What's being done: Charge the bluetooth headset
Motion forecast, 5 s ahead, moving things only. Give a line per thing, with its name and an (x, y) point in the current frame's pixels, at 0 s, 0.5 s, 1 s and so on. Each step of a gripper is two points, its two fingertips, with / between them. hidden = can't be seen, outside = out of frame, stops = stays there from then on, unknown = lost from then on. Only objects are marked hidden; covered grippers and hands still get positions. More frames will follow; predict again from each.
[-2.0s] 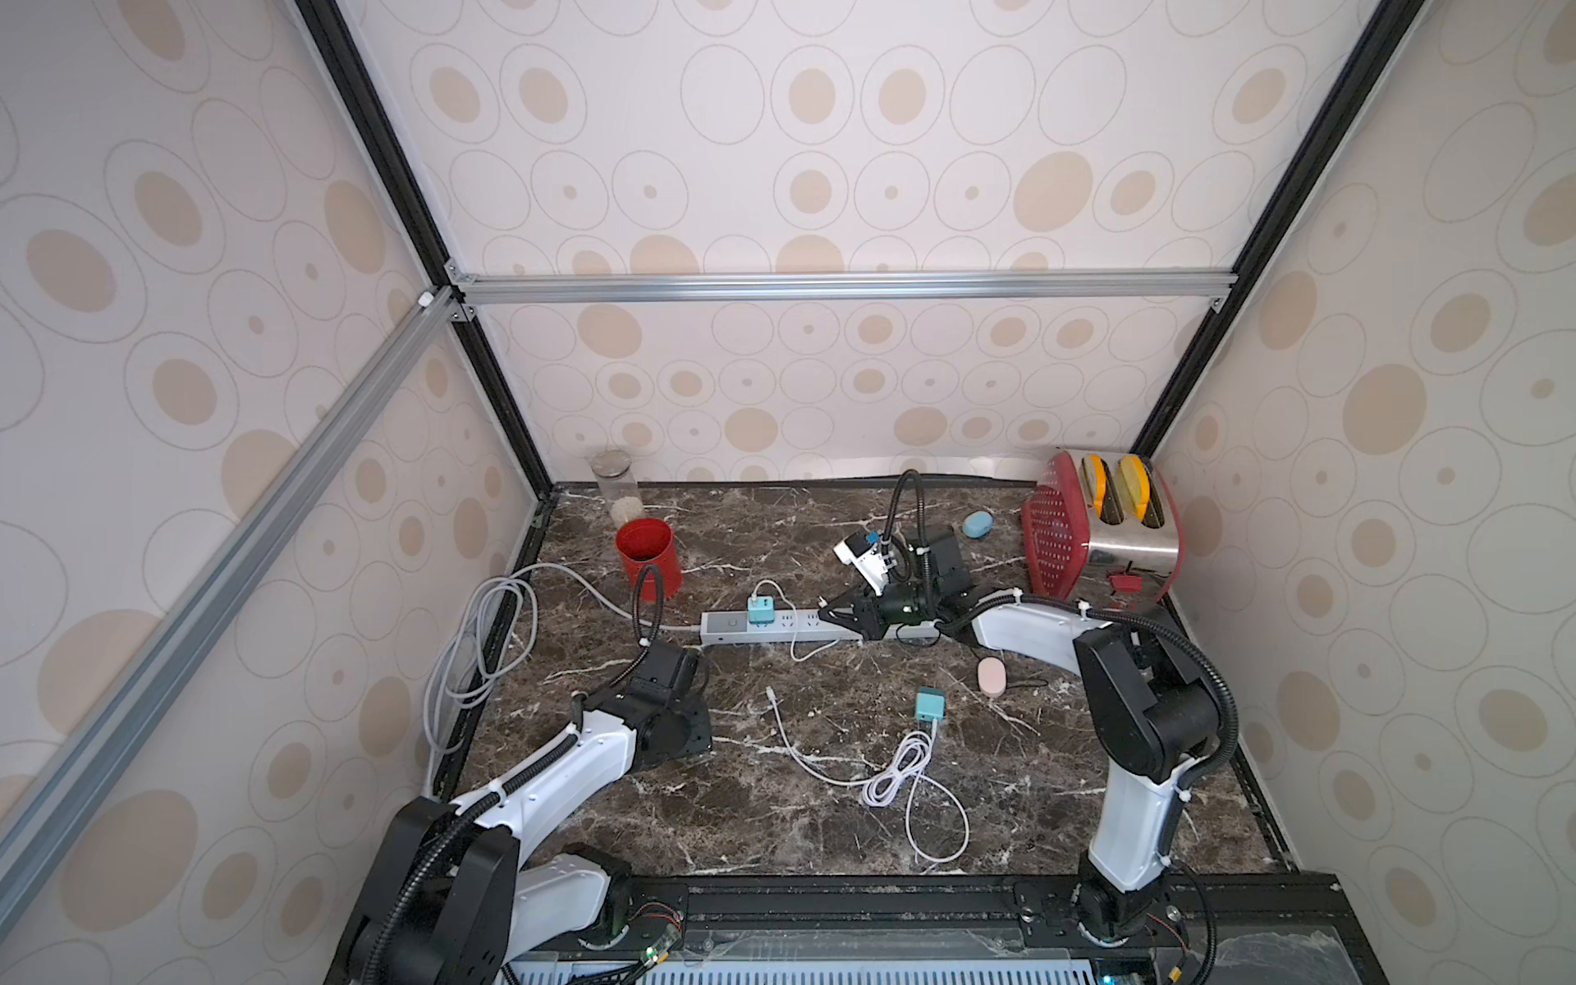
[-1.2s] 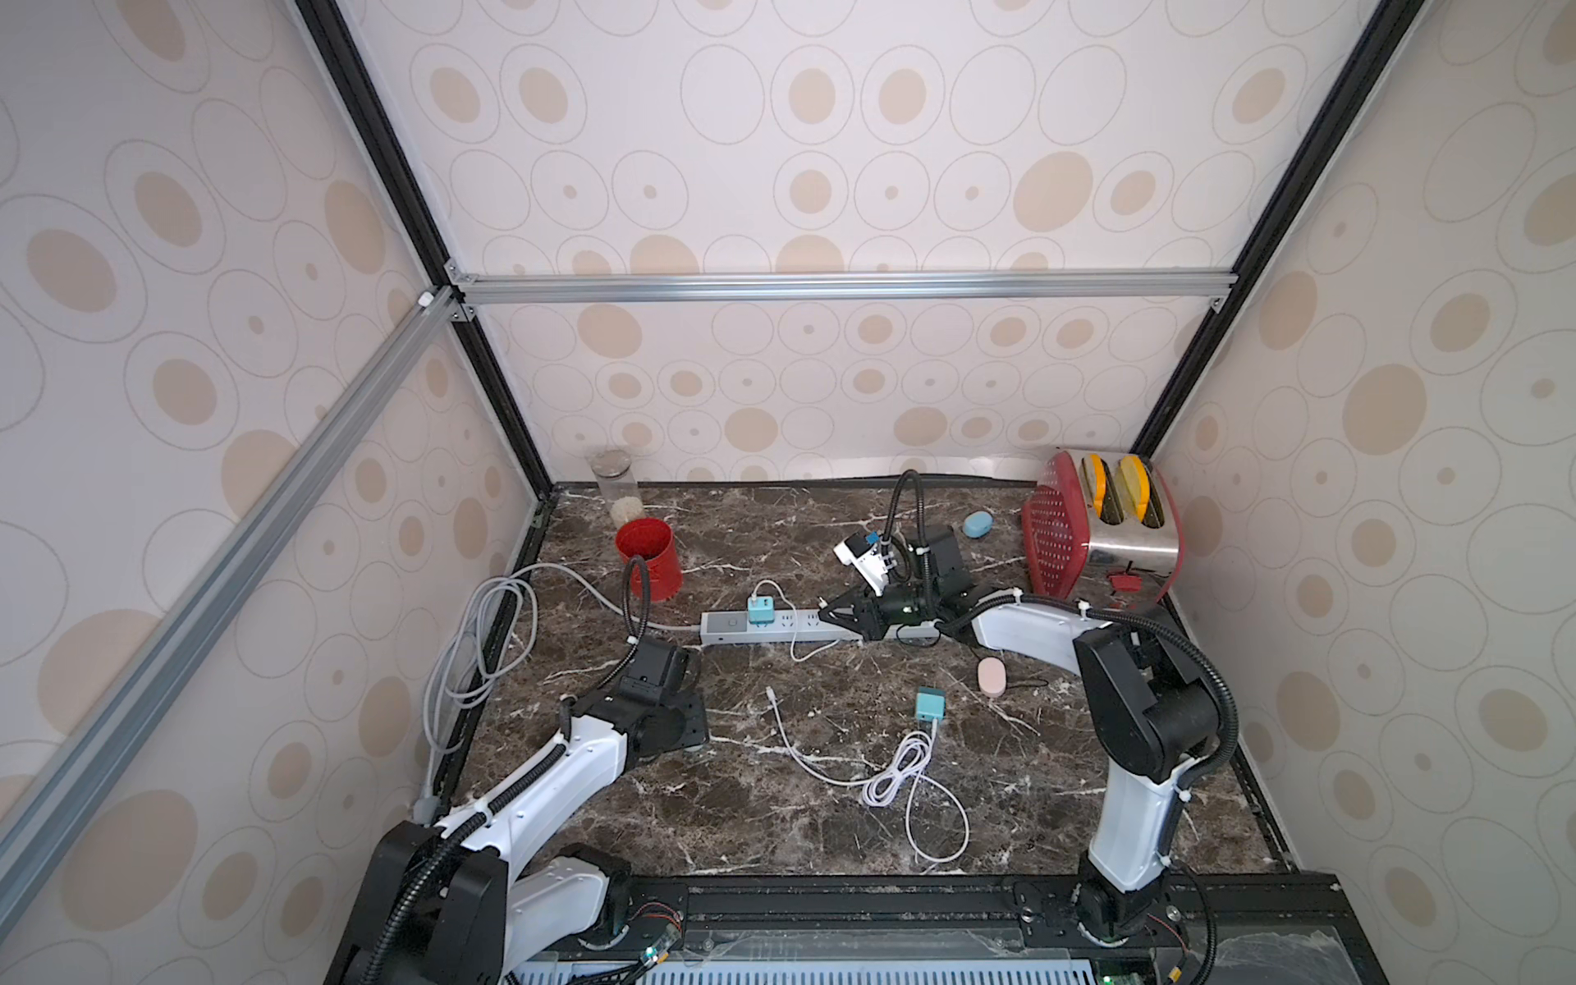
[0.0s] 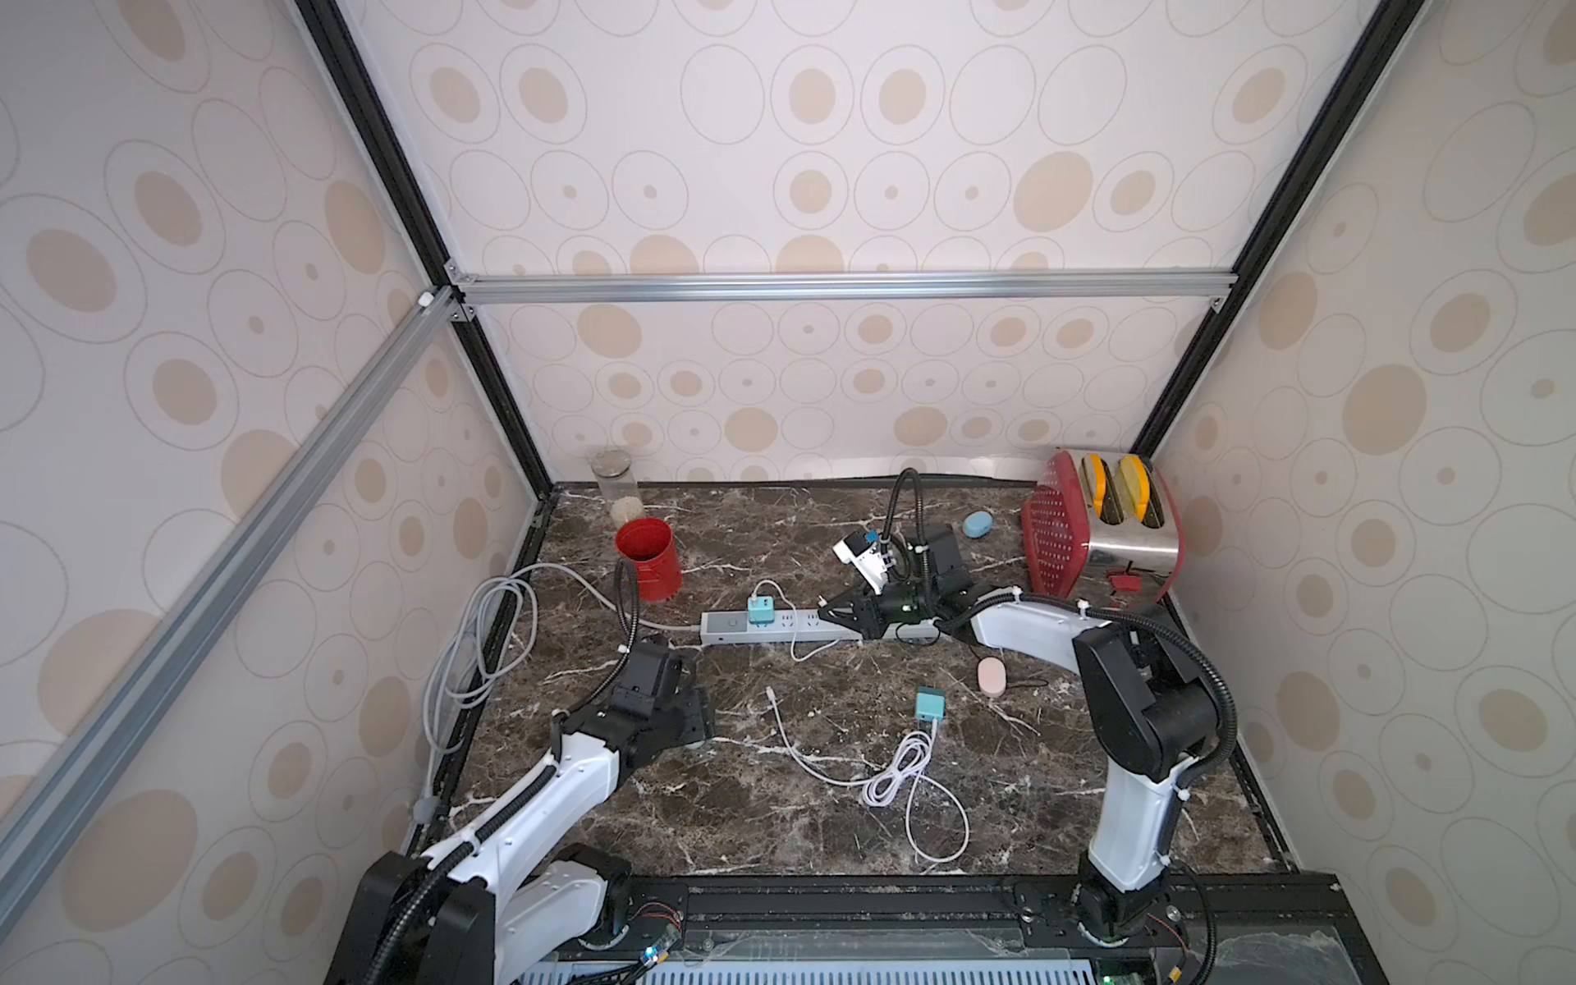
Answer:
mint green earbud case: hidden (699, 724) hidden hidden hidden hidden (751, 673) stops
left gripper: (704, 709)/(702, 736) (689, 717)/(704, 741) (692, 717)/(707, 739) (695, 717)/(710, 737) (709, 710)/(723, 731) (746, 670)/(759, 690) stops

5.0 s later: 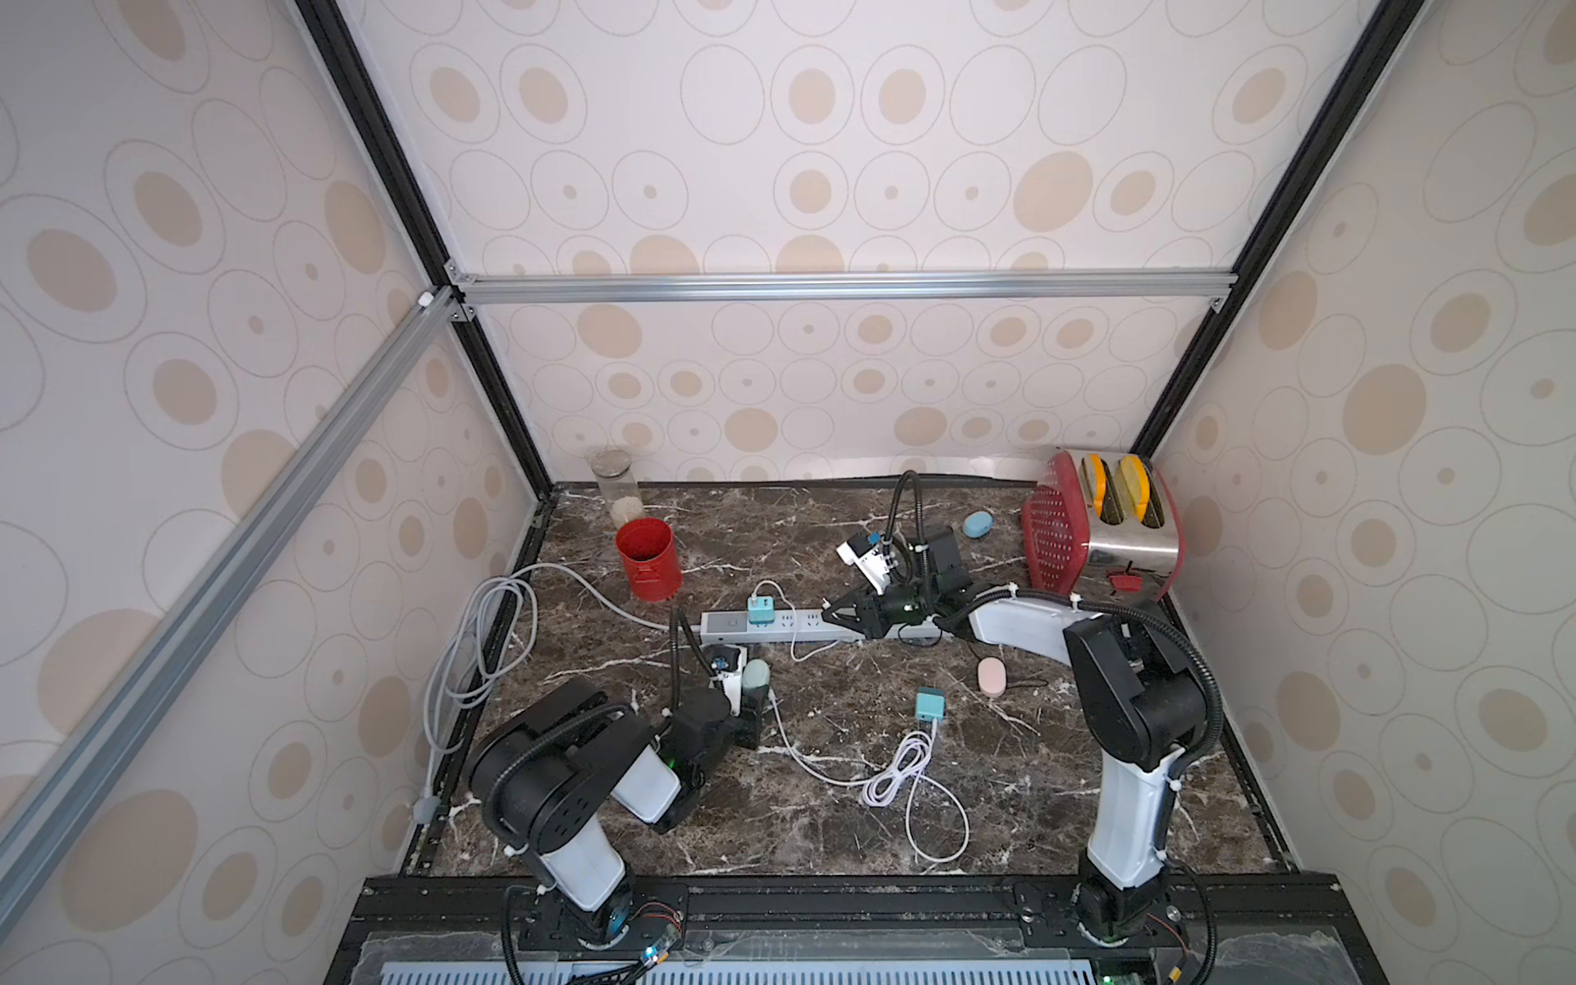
mint green earbud case: (753, 675) (744, 643) (766, 630) stops
left gripper: (741, 675)/(766, 685) (731, 640)/(756, 653) (756, 625)/(773, 645) stops
right gripper: (823, 608)/(825, 618) (818, 638)/(820, 648) (813, 645)/(815, 655) (807, 643)/(809, 653) stops

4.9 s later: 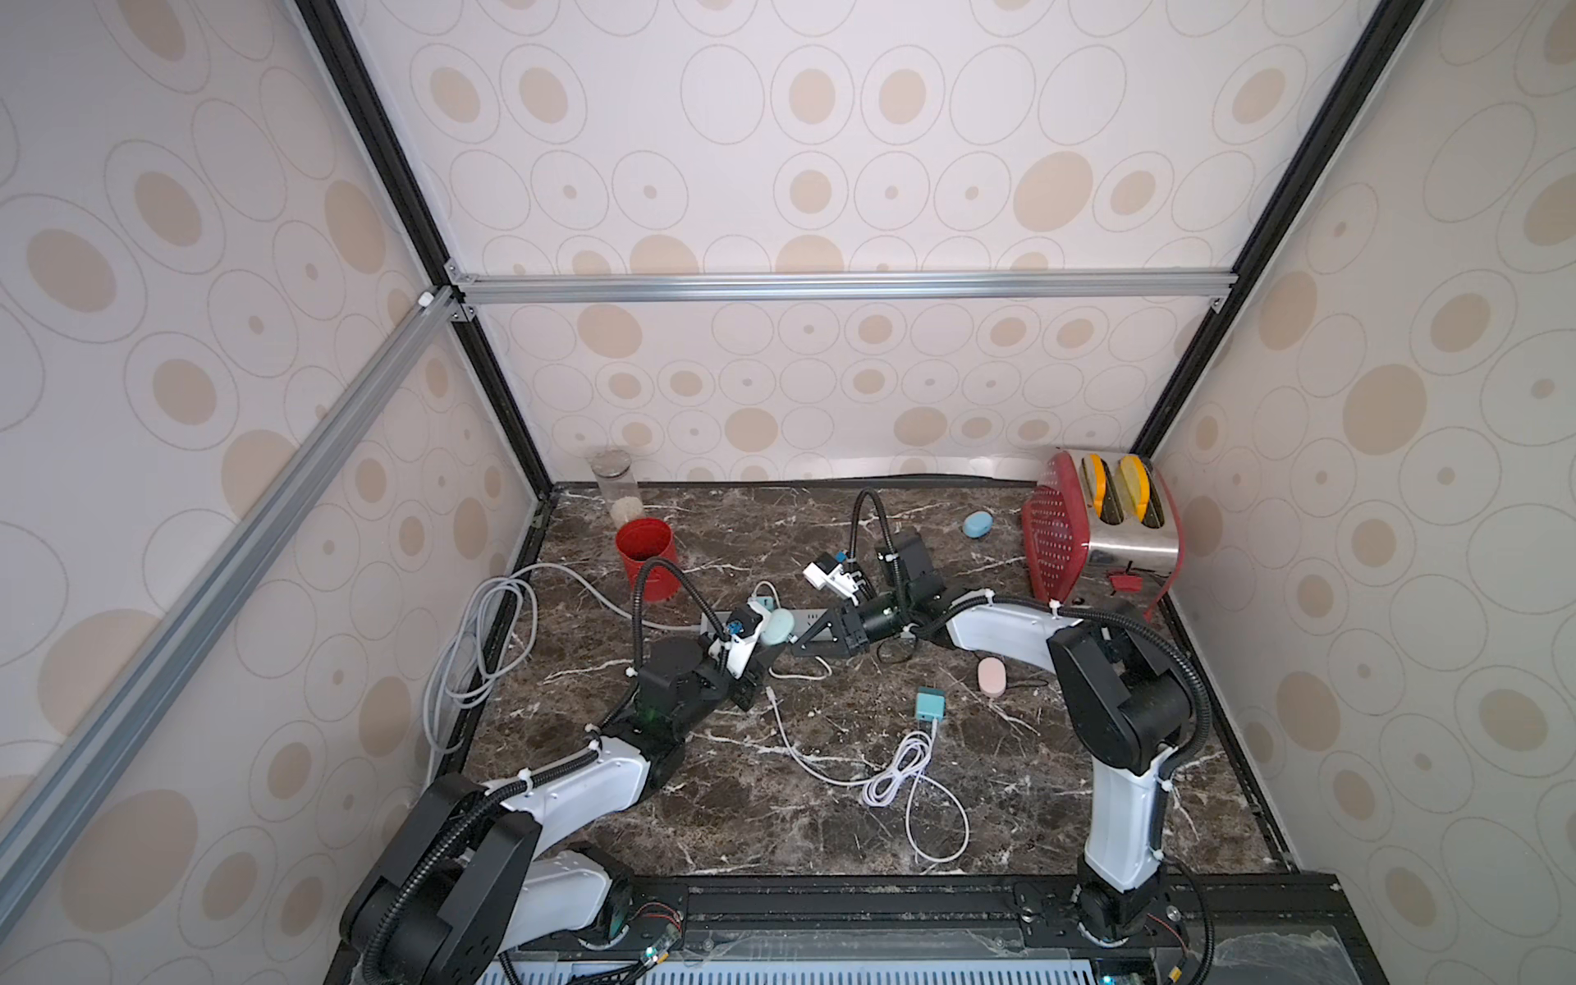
short white charging cable: (791, 650) (788, 650) (790, 650) (788, 649) (786, 645) (775, 645) (760, 645) stops
left gripper: (766, 621)/(783, 643) (766, 621)/(783, 643) (769, 622)/(785, 646) (768, 617)/(783, 641) (763, 617)/(779, 639) (747, 638)/(761, 657) (720, 665)/(734, 680) (691, 680)/(712, 690) (700, 668)/(722, 681) (695, 665)/(717, 680) (686, 663)/(708, 680)
right gripper: (798, 638)/(800, 648) (793, 638)/(795, 648) (798, 638)/(801, 648) (797, 632)/(799, 642) (800, 627)/(803, 637) (837, 621)/(841, 633) (870, 615)/(876, 630) (888, 607)/(894, 626) (908, 598)/(913, 622) (938, 607)/(943, 630) (928, 660)/(939, 684)

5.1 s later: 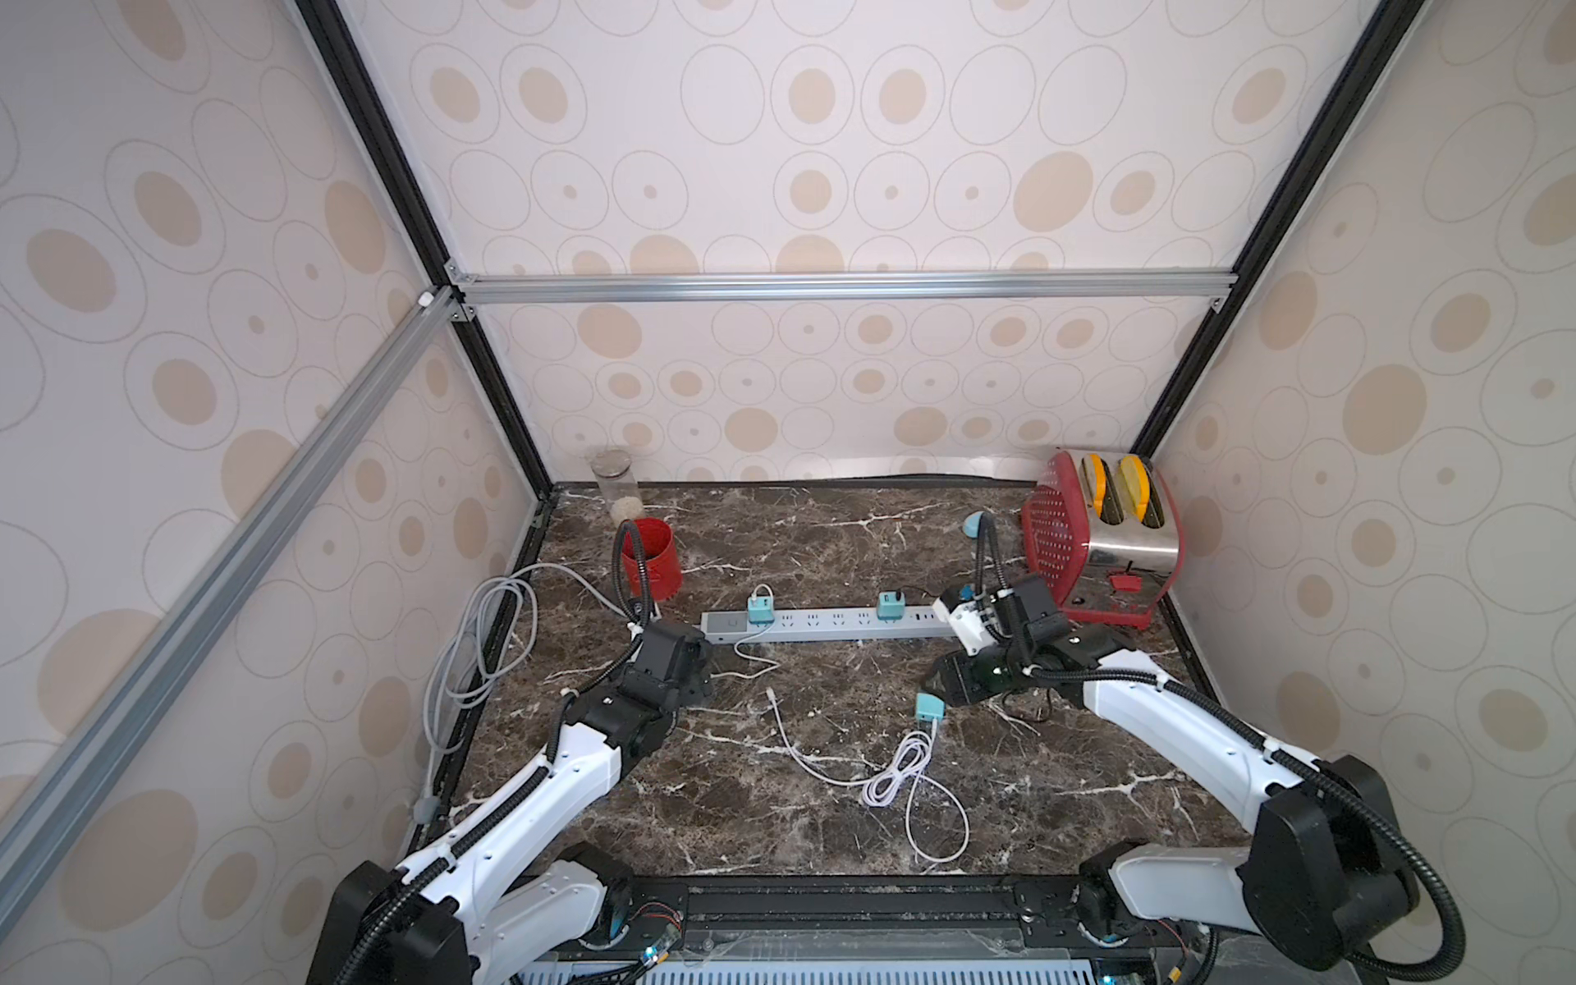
blue earbud case: (978, 525) (978, 525) hidden hidden hidden hidden hidden (904, 534) (874, 546) (860, 552) (852, 555)
left gripper: (685, 662)/(707, 680) (687, 657)/(702, 682) (718, 629)/(720, 666) (740, 627)/(740, 664) (757, 628)/(752, 665) (761, 628)/(753, 665) (767, 620)/(758, 657) (753, 575)/(768, 610) (770, 534)/(794, 569) (802, 534)/(822, 566) (822, 541)/(836, 570)
right gripper: (923, 672)/(936, 697) (862, 660)/(879, 687) (925, 543)/(947, 560) (944, 514)/(970, 528) (950, 514)/(977, 527) (949, 519)/(972, 531) (944, 527)/(960, 540) (912, 533)/(911, 548) (876, 546)/(869, 561) (863, 552)/(854, 567) (856, 555)/(846, 570)

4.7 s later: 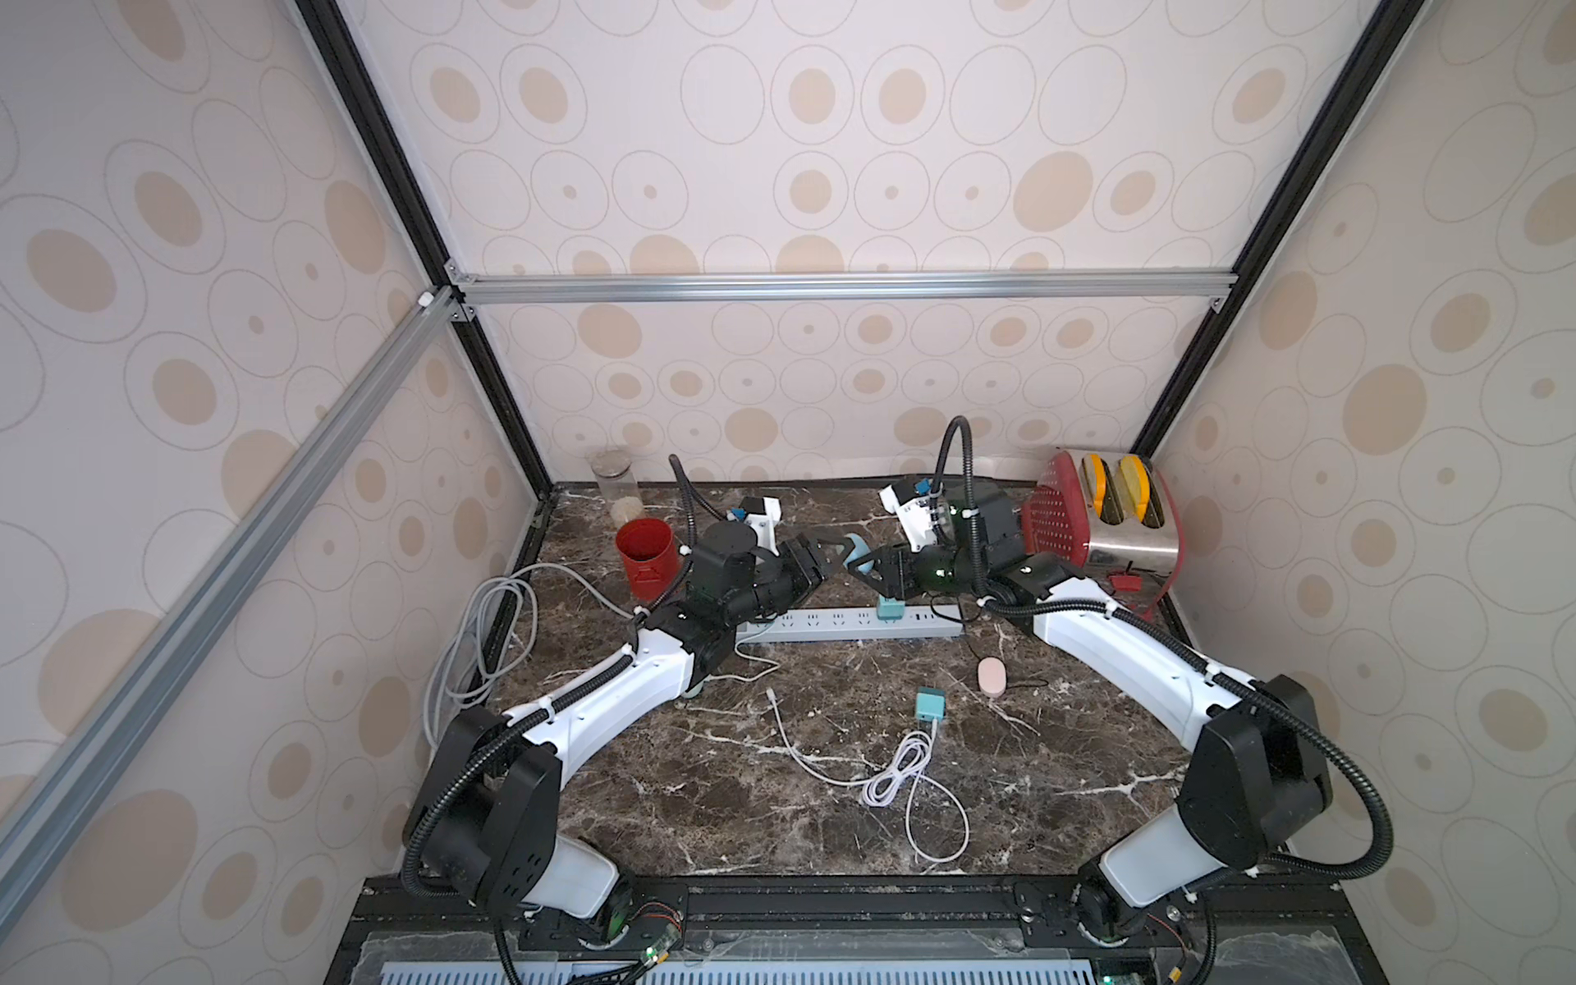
blue earbud case: (857, 554) (849, 556) (844, 557) (837, 562) (801, 584) (749, 615) (724, 642) (704, 665) (704, 665) (706, 657) (735, 642)
left gripper: (815, 537)/(832, 569) (827, 543)/(838, 570) (836, 548)/(842, 570) (832, 553)/(838, 573) (795, 572)/(802, 590) (742, 602)/(747, 617) (720, 629)/(725, 645) (702, 650)/(707, 667) (702, 650)/(707, 667) (704, 645)/(708, 659) (735, 633)/(735, 645)
right gripper: (859, 554)/(850, 569) (853, 556)/(843, 570) (850, 557)/(840, 573) (855, 561)/(849, 584) (870, 596)/(871, 622) (861, 648)/(866, 669) (811, 672)/(820, 693) (769, 695)/(781, 713) (761, 709)/(773, 722) (786, 706)/(794, 716) (823, 658)/(826, 668)

